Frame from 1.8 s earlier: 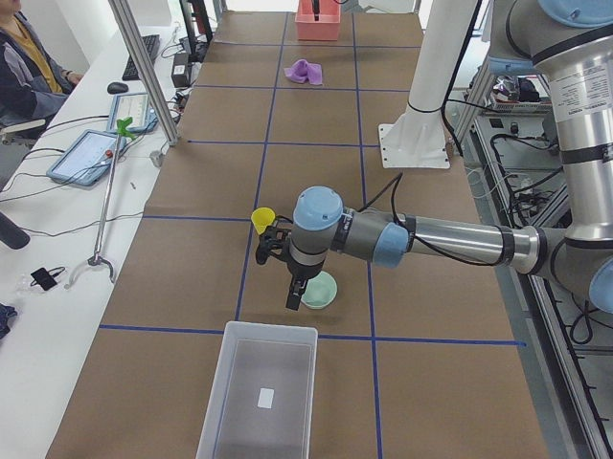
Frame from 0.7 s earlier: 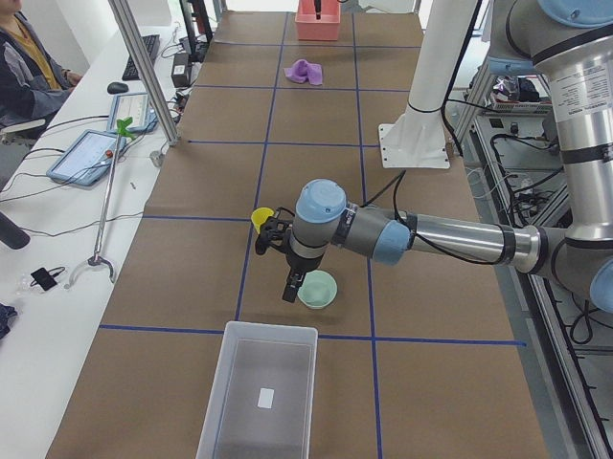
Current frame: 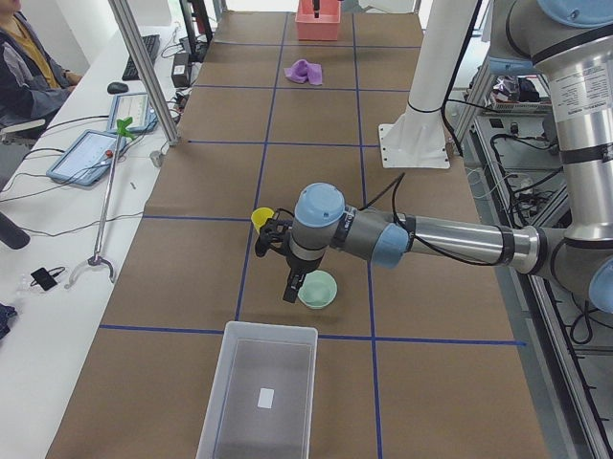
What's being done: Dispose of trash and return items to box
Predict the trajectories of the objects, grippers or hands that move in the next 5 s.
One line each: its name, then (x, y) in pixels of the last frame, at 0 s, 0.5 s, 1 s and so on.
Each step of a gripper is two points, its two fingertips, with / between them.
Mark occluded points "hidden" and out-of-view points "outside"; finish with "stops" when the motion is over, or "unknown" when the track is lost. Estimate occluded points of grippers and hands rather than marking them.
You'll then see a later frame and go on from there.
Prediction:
pale green bowl: (317, 290) (317, 290) (317, 290) (317, 290) (317, 290) (317, 289) (318, 280) (309, 262) (284, 293) (265, 341) (249, 387)
robot's left gripper: (290, 298)/(301, 267) (293, 285)/(297, 255) (307, 277)/(307, 251) (312, 287)/(312, 262) (317, 285)/(316, 260) (318, 284)/(317, 268) (317, 264)/(317, 263) (308, 241)/(308, 241) (284, 273)/(284, 272) (259, 328)/(259, 328) (258, 366)/(258, 365)
robot's right gripper: (317, 22)/(316, 15) (317, 22)/(315, 16) (317, 22)/(314, 17) (315, 22)/(313, 16) (315, 22)/(313, 17) (315, 23)/(313, 17) (315, 23)/(313, 18) (313, 24)/(311, 18) (306, 31)/(304, 25) (303, 43)/(301, 37) (302, 58)/(301, 50)

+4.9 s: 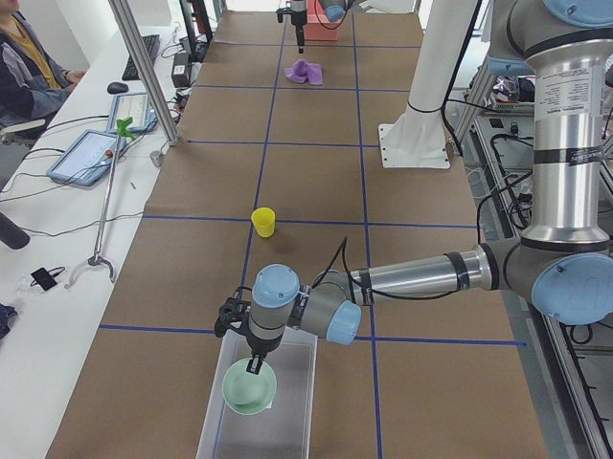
pale green bowl: (249, 386) (252, 389) (255, 392) stops
purple cloth: (304, 73) (304, 73) (304, 73) (304, 73) (302, 56) (300, 39) (306, 31) (313, 26) (320, 20) stops
robot's left gripper: (257, 363)/(257, 362) (261, 376)/(262, 375) (262, 377)/(262, 376) (259, 382)/(263, 367) (255, 388)/(265, 354) (255, 387)/(263, 353) (255, 386)/(263, 352) (253, 381)/(260, 347) (254, 312)/(256, 281) (273, 256)/(271, 231) (269, 240)/(265, 218)
robot's right gripper: (302, 56)/(300, 49) (304, 64)/(303, 56) (306, 72)/(303, 63) (305, 74)/(303, 65) (302, 68)/(302, 67) (301, 32)/(301, 31) outside outside (323, 0)/outside (317, 2)/outside (309, 9)/(307, 3)

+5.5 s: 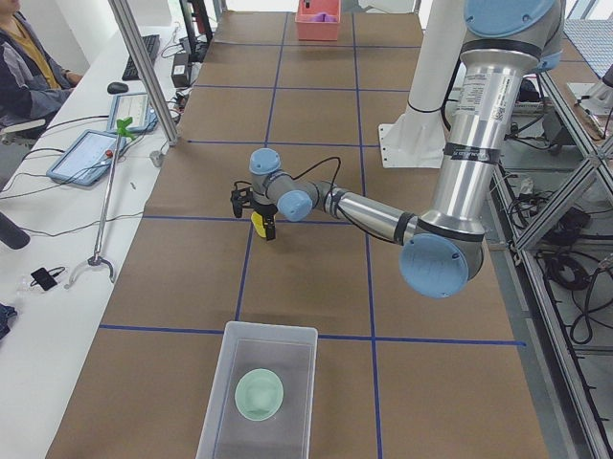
yellow cup: (263, 222) (263, 223) (258, 219) hidden hidden hidden hidden hidden hidden (272, 442) (272, 442)
robot's left gripper: (269, 240)/(266, 219) (271, 236)/(269, 227) (267, 221)/(267, 220) (256, 262)/(256, 261) (252, 347)/(253, 346) (261, 405)/(262, 404) (269, 431)/(269, 429) (270, 441)/(270, 440) (273, 448)/(273, 447) outside/(272, 430) (234, 412)/(243, 374)

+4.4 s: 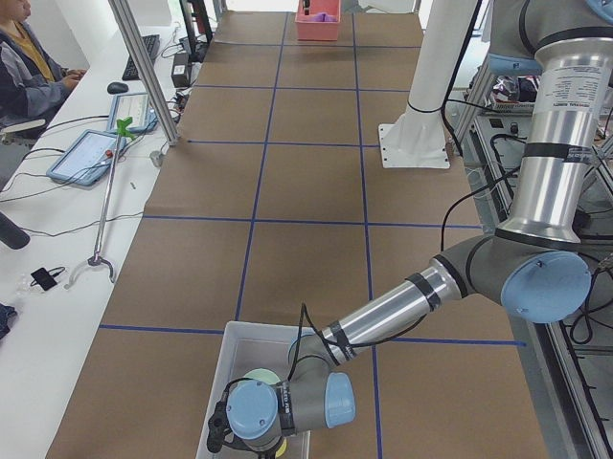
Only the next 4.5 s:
robot's left gripper: outside/(274, 436) (242, 435)/(251, 396) (231, 334)/(239, 296) (264, 287)/(269, 255) (273, 283)/(277, 252) (275, 286)/(279, 255) (274, 286)/(278, 255) (271, 287)/(277, 256) stops

